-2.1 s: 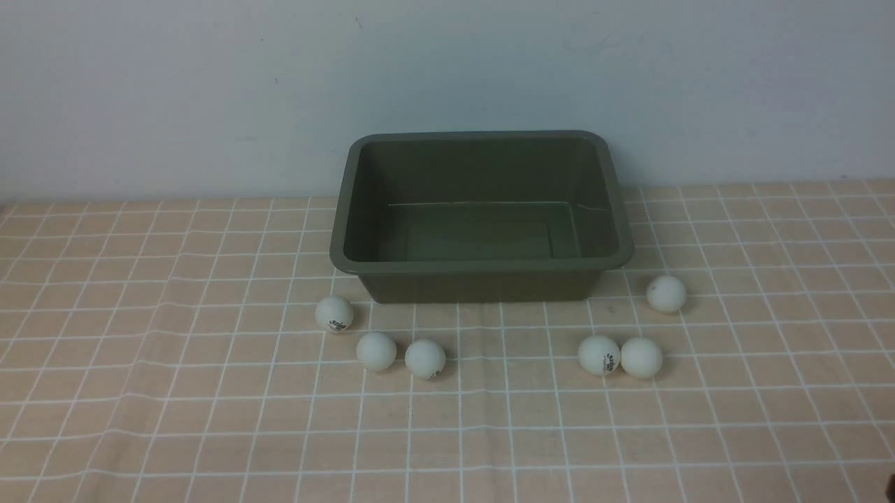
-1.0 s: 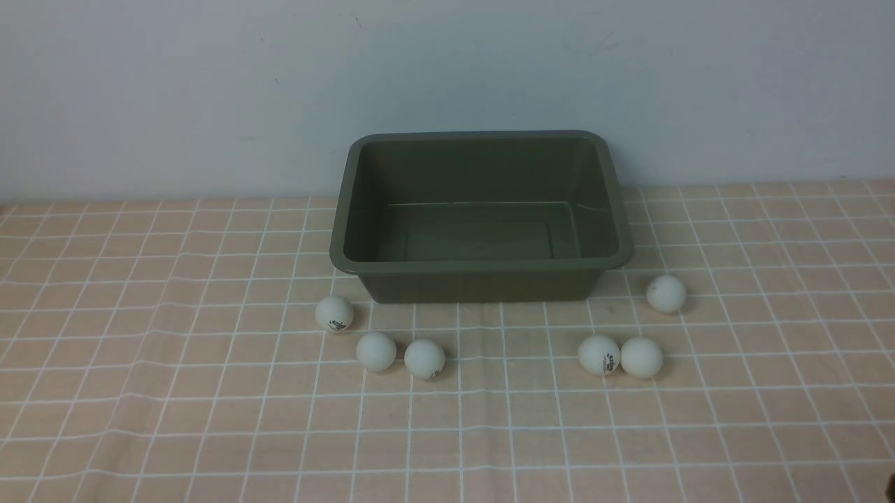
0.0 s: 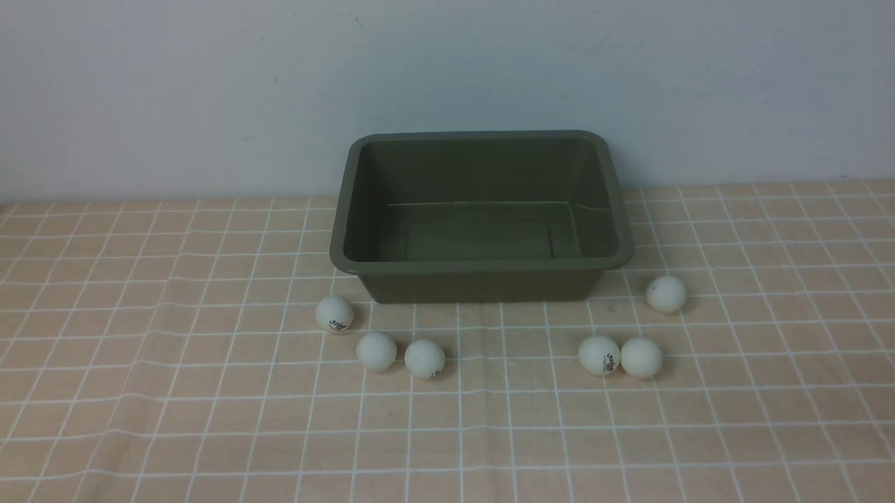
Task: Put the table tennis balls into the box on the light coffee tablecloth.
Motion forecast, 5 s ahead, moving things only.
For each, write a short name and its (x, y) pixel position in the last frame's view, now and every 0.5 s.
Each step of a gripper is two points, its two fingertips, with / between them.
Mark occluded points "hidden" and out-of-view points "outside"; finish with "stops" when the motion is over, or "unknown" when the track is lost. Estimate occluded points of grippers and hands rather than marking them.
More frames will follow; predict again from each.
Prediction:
robot's left gripper: outside outside outside (29, 494)/(78, 486) (36, 461)/(78, 453) (49, 390)/(103, 401) (57, 363)/(112, 380) stops
robot's right gripper: outside outside outside outside outside outside (840, 314)/(886, 285) (753, 255)/(795, 237) (684, 255)/(719, 244) (666, 291)/(697, 278) (648, 301)/(678, 290)

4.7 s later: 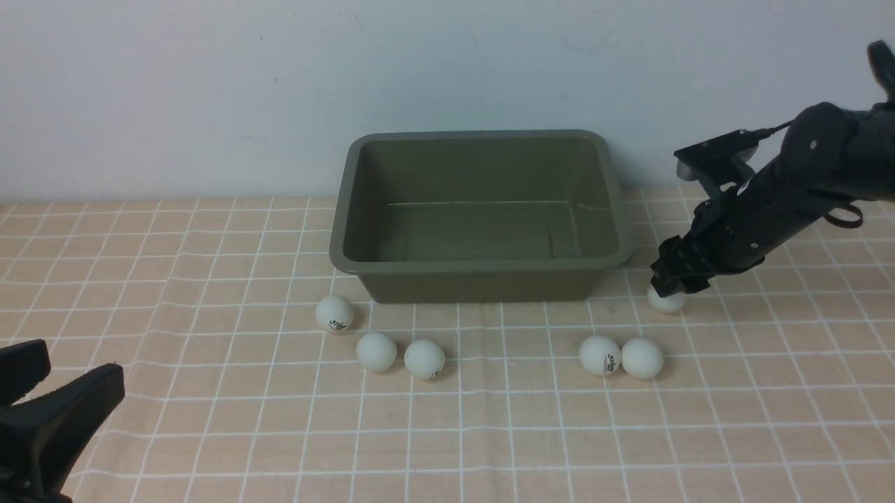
white table tennis ball: (667, 293) (667, 293) (657, 162) (572, 173) (611, 85) (572, 198) (558, 235) (559, 214) (565, 221) (559, 235) (559, 239)
robot's left gripper: (55, 358)/(110, 377) (57, 361)/(112, 380) (63, 370)/(117, 390) (72, 384)/(125, 404) (75, 389)/(128, 410) (77, 392)/(130, 413) (76, 391)/(129, 414) (68, 377)/(122, 399) (70, 377)/(123, 399) (73, 382)/(126, 405) (77, 389)/(130, 412)
robot's right gripper: (660, 289)/(691, 276) (652, 299)/(678, 289) (644, 173)/(673, 166) (555, 172)/(581, 167) (594, 87)/(623, 77) (562, 135)/(594, 126) (613, 101)/(653, 79) (663, 184)/(700, 163) (675, 341)/(705, 312) (649, 366)/(670, 333) (633, 359)/(653, 329)

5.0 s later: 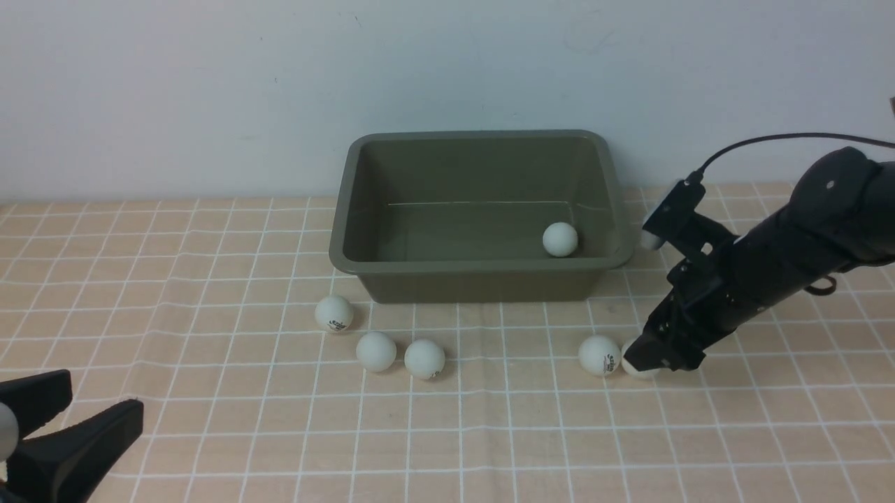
white table tennis ball: (559, 239) (557, 231) (557, 231) (557, 232) (557, 233) (560, 228) (558, 213) (556, 199) stops
white table tennis ball: (642, 358) (642, 358) (646, 346) (651, 334) (681, 239) (592, 243) (483, 258) (407, 274) hidden (428, 275) (439, 273)
robot's left gripper: (77, 389)/(130, 412) (78, 391)/(130, 414) (78, 391)/(130, 414) (78, 391)/(130, 414) (78, 391)/(130, 414) (78, 392)/(130, 415) (82, 398)/(134, 421) (97, 321)/(146, 342) (94, 295)/(143, 317) (102, 314)/(150, 337) (104, 318)/(151, 341)
robot's right gripper: (633, 359)/(653, 329) (632, 353)/(651, 326) (633, 361)/(658, 329) (630, 363)/(651, 337) (672, 262)/(693, 241) (547, 173)/(566, 160) (548, 135)/(583, 113) (630, 109)/(672, 82) (616, 303)/(657, 276) (606, 353)/(652, 329) (573, 359)/(617, 341)

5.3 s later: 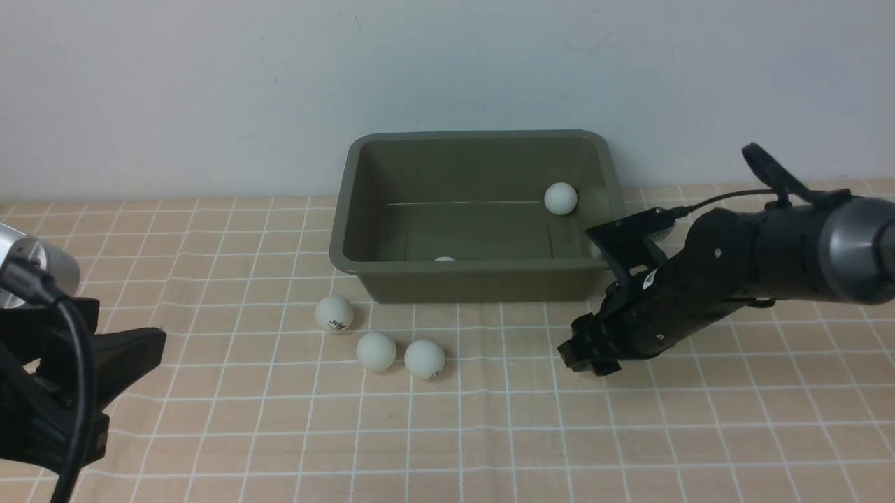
white table tennis ball: (445, 272) (434, 272) (427, 271) (430, 271) (432, 271) (432, 271) (432, 271) (432, 271) (432, 271) (432, 271) (493, 271)
white table tennis ball: hidden hidden (549, 207) (516, 235) (498, 231) (492, 219) (494, 216) (497, 223) stops
white table tennis ball: (333, 314) (333, 314) (333, 314) (333, 314) (333, 314) (333, 314) (333, 314) (333, 314) (339, 288) (353, 215) (375, 216)
robot's left gripper: (104, 318)/(151, 341) (105, 320)/(152, 343) (108, 329)/(155, 353) (125, 326)/(169, 348) (210, 263)/(250, 286) (263, 274)/(291, 295) (307, 285)/(331, 303) (332, 294)/(352, 313) (321, 290)/(335, 303) (335, 192)/(349, 207) (380, 157)/(403, 181)
robot's right gripper: (577, 362)/(608, 349) (679, 255)/(714, 239) (526, 180)/(555, 168) (496, 190)/(536, 170) (516, 107)/(558, 81) outside outside outside outside outside outside

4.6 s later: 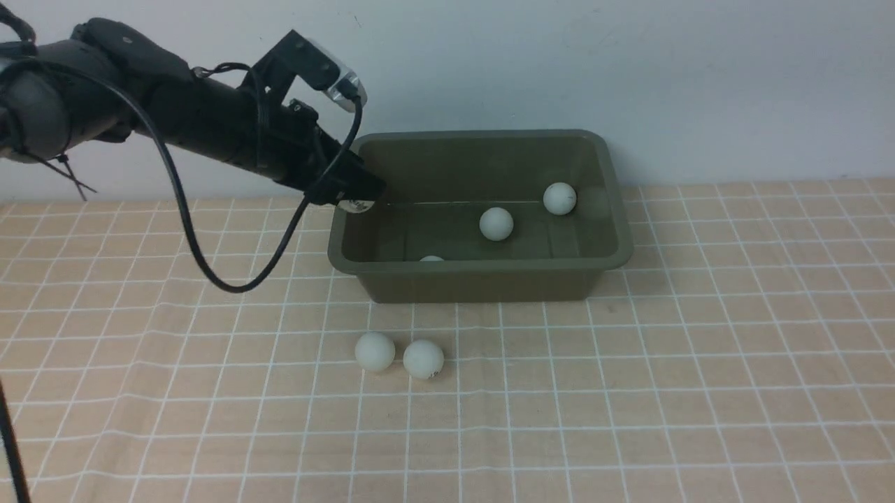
white table tennis ball: (432, 271) (515, 271) (557, 267) (572, 260) (569, 250) (559, 232) (562, 224) (561, 230) (559, 234) (562, 227) (562, 225)
white table tennis ball: (496, 224) (496, 224) (496, 224) (496, 224) (496, 224) (496, 224) (496, 224) (496, 224) (501, 219) (520, 201) (516, 203)
white table tennis ball: (357, 196) (382, 224) (391, 234) (390, 232) (390, 252) hidden (387, 263) (387, 263) (388, 264) (397, 268) hidden
white table tennis ball: (376, 351) (376, 351) (376, 351) (376, 351) (376, 351) hidden (378, 319) (396, 274) (446, 235) (571, 260) hidden
robot's left gripper: (363, 172)/(377, 186) (331, 160)/(356, 184) (264, 98)/(289, 118) (260, 275)/(288, 292) (333, 324)/(358, 346) (368, 335)/(394, 357) (373, 335)/(389, 352) (398, 195)/(415, 214) (406, 170)/(433, 195) (353, 121)/(380, 144) (327, 238)/(359, 255)

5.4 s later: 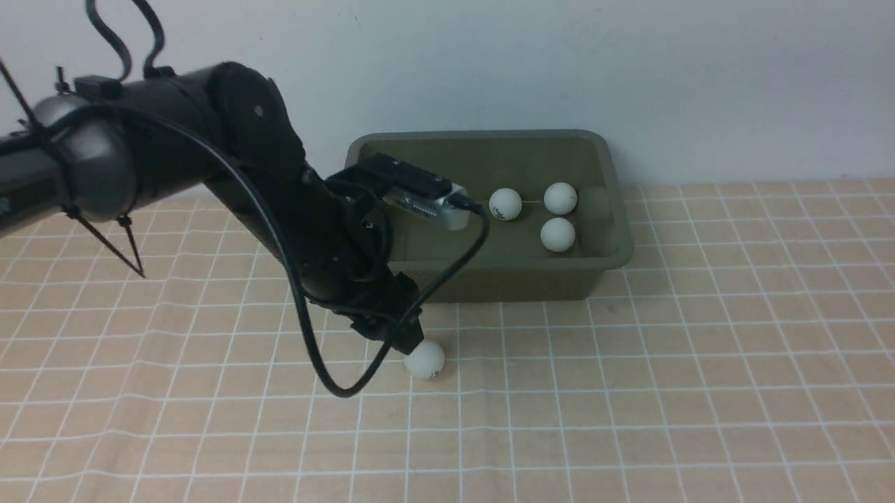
white table tennis ball: hidden hidden hidden (454, 273) (475, 275) hidden hidden hidden hidden hidden hidden
white table tennis ball: hidden hidden hidden hidden hidden (526, 224) (522, 227) (516, 234) (510, 240) stops
white table tennis ball: (425, 359) hidden (425, 359) hidden (390, 240) (394, 212) (395, 201) stops
robot's left gripper: (381, 322)/(411, 342) (414, 345)/(442, 364) (426, 339)/(449, 354) (464, 169)/(486, 187) (378, 124)/(417, 147) outside outside outside stops
robot's right gripper: outside outside outside outside outside outside outside (879, 356)/outside (852, 374)/outside (846, 390)/outside outside

